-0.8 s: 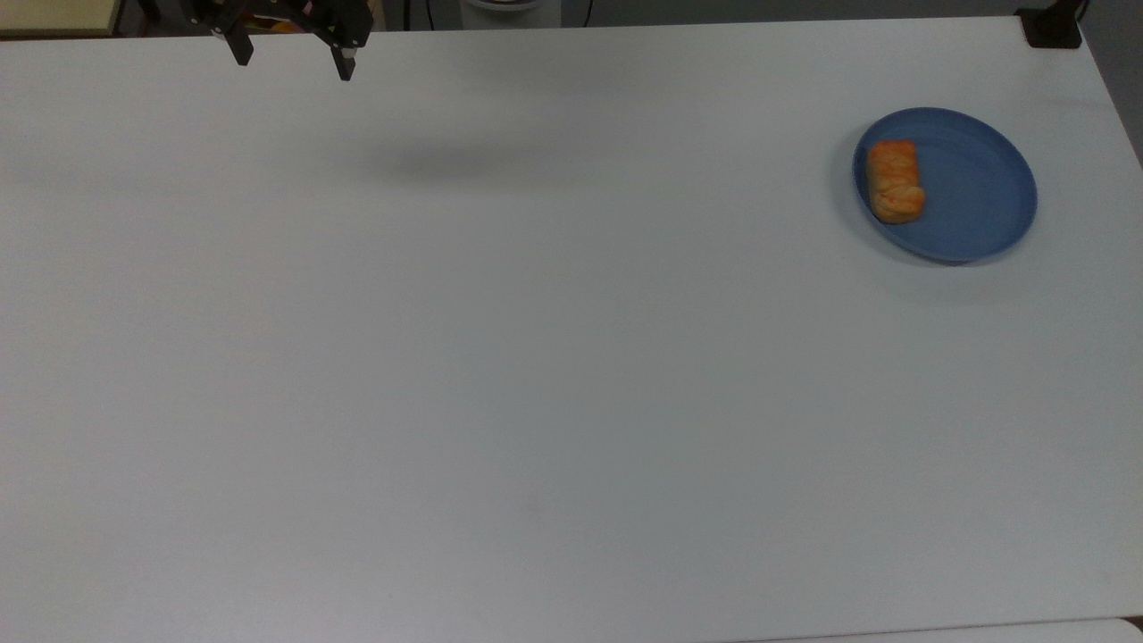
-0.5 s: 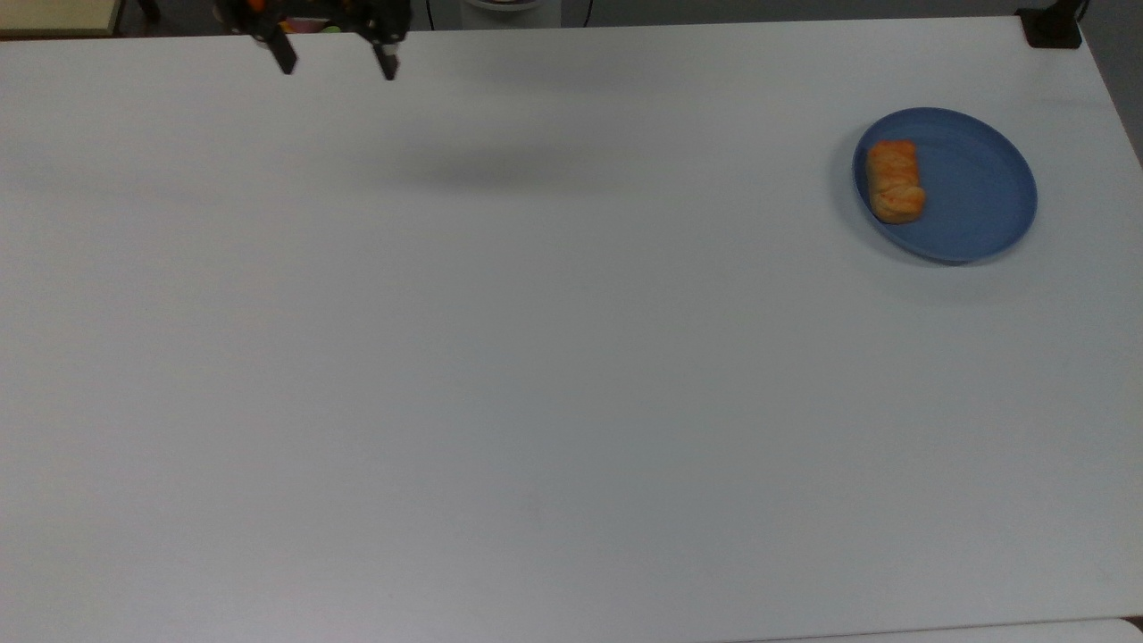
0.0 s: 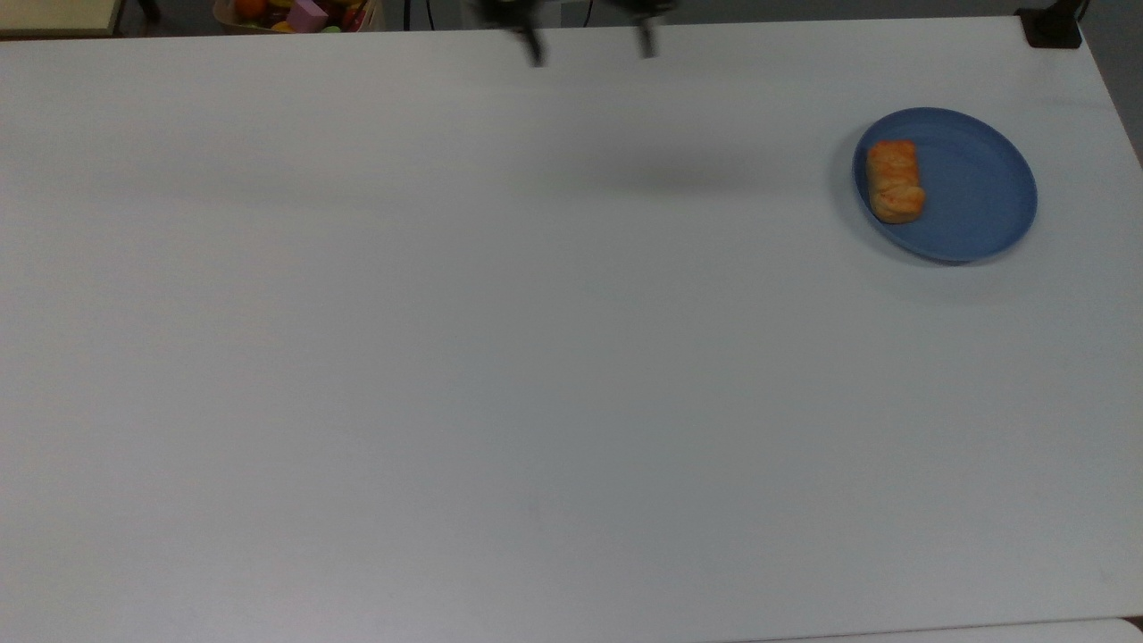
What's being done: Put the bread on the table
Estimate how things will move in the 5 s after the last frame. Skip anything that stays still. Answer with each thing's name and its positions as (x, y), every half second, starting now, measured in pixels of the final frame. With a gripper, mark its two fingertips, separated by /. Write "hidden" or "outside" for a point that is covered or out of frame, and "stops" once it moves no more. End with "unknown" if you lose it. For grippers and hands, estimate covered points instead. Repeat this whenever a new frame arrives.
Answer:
golden bread pastry: (895, 182) (895, 182) (895, 182) (895, 182) (902, 183) (896, 172) (805, 122) (505, 147) (293, 256) (386, 399) (388, 411)
gripper: (541, 61)/(643, 53) (806, 69)/(902, 60) (858, 157)/(937, 154) (859, 180)/(926, 178) (888, 190)/(906, 189) (914, 175)/(921, 174) (813, 105)/(821, 105) (472, 130)/(481, 129) (270, 252)/(282, 253) (379, 367)/(406, 367) (393, 391)/(434, 391)

